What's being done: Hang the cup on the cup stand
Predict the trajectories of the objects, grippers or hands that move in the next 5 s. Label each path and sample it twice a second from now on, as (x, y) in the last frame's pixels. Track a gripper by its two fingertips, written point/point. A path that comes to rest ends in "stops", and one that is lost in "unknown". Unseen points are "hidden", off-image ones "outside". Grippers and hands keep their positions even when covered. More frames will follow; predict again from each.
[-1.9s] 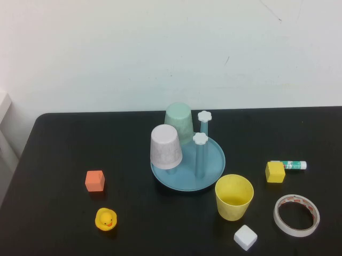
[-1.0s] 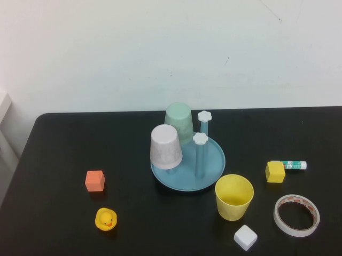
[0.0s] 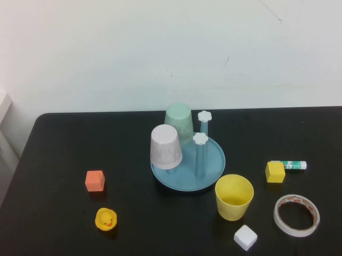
yellow cup: (234, 197) (234, 197) (234, 197) (234, 197) (234, 197) (234, 197) (160, 175) (87, 153) (48, 162) (18, 179) (0, 190)
robot's left gripper: outside outside outside outside outside (16, 209)/(29, 203) (17, 189)/outside (20, 190)/outside (17, 190)/outside (9, 188)/outside (4, 185)/outside
robot's right gripper: outside outside outside (302, 189)/(302, 189) (246, 184)/(251, 181) (237, 195)/(244, 192) (231, 162)/(232, 162) (106, 112)/(107, 111) (33, 140)/(35, 139) (9, 172)/(10, 172) (8, 173)/(9, 172)

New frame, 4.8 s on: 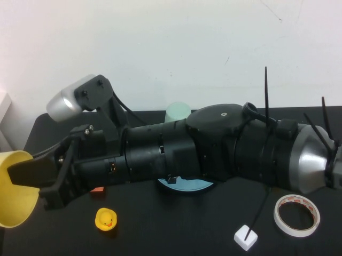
yellow cup: (0, 190) (0, 191) (0, 192) (0, 187) (62, 121) (113, 102) (156, 98) (200, 95) (210, 107) (208, 122) (204, 123)
robot's left gripper: (5, 186)/outside (3, 185)/outside outside outside/(3, 163) (50, 102)/(89, 127) (154, 70)/(173, 85) (211, 80)/(226, 98) (214, 85)/(228, 102) (220, 104)/(230, 121) (212, 112)/(224, 127) (207, 121)/(217, 138)
robot's right gripper: (9, 173)/(10, 172) (8, 173)/(9, 172) (4, 187)/(15, 177) (101, 154)/(102, 149) (218, 169)/(218, 168) (327, 125)/(327, 125) outside stops

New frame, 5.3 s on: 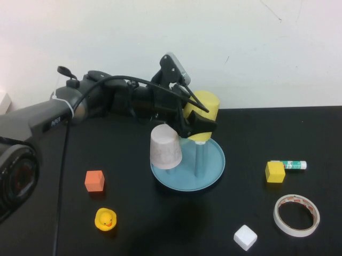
yellow cup: (201, 116) (211, 122) (214, 129) (205, 126) (204, 130) (201, 141) (201, 144) stops
green cup: (178, 124) (178, 123) (178, 123) hidden hidden hidden (171, 125) stops
robot's left gripper: (204, 108)/(216, 125) (212, 115)/(227, 131) (217, 124)/(233, 135) (206, 121)/(224, 133) (204, 126)/(224, 135) (201, 119)/(222, 130) (207, 102)/(216, 106) (197, 54)/(197, 54) outside (45, 16)/(45, 16) (3, 154)/(3, 154)

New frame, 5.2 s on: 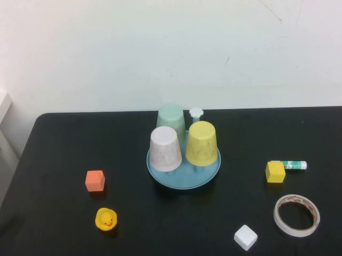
robot's left gripper: (16, 209)/(16, 210) (3, 250)/(3, 250) outside outside stops

